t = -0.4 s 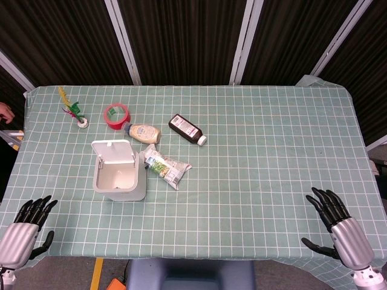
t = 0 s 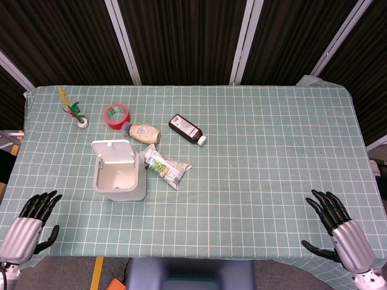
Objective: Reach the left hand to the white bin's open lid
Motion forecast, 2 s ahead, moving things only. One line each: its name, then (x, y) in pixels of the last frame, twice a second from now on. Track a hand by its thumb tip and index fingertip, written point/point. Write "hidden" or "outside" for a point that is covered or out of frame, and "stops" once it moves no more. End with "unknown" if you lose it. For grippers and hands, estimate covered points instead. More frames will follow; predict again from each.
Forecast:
left robot hand: (57, 225)/(62, 195) (76, 153)/(80, 130) (105, 151)/(114, 135) (104, 163)/(112, 149) (102, 187)/(114, 176)
right robot hand: (302, 242)/(306, 198) (297, 243)/(298, 202) (298, 240)/(301, 199) (298, 241)/(299, 199) (295, 242)/(295, 201)

